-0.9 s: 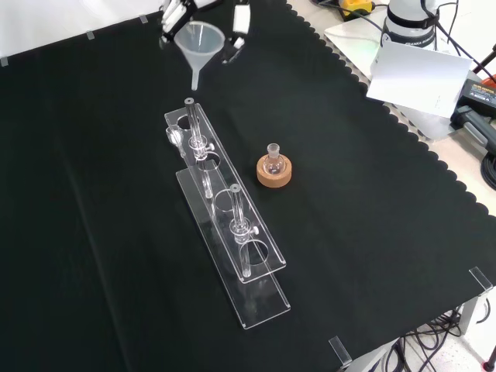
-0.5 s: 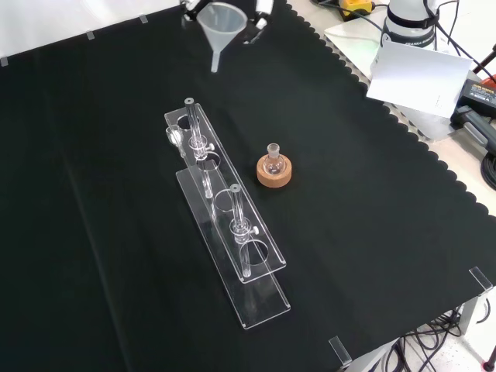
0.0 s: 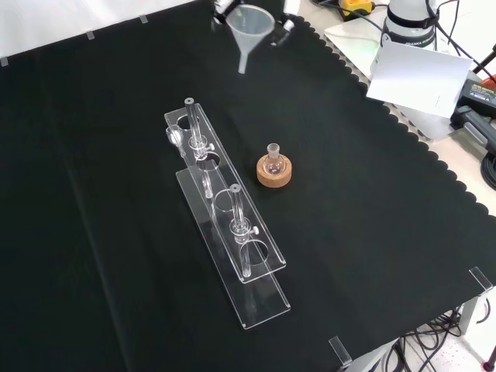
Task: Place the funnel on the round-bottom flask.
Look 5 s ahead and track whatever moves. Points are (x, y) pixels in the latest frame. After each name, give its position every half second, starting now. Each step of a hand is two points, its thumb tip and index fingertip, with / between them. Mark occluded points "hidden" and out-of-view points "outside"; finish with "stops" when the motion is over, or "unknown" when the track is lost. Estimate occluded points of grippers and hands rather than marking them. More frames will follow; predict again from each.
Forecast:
translucent plastic funnel: (249, 33) (275, 60) (278, 81) (278, 98) (275, 108) (273, 114) (271, 116) (268, 118) (267, 120) (271, 125) (274, 130)
white five-fingered robot hand: (274, 43)/(214, 27) (299, 69)/(243, 60) (301, 89)/(246, 84) (300, 105)/(247, 102) (297, 115)/(244, 111) (296, 120)/(243, 120) (293, 122)/(241, 121) (291, 124)/(239, 123) (290, 127)/(238, 125) (294, 132)/(242, 132) (297, 137)/(245, 138)

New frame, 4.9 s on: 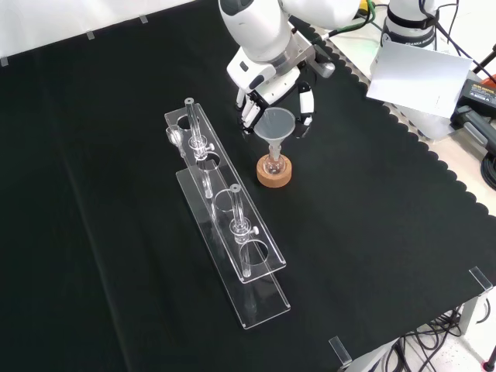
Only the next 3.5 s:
white five-fingered robot hand: (297, 136)/(246, 138) (296, 138)/(244, 139) (296, 139)/(243, 140) (295, 138)/(242, 141) (294, 138)/(241, 142) (297, 138)/(239, 142) (304, 138)/(238, 139) (313, 136)/(238, 133)

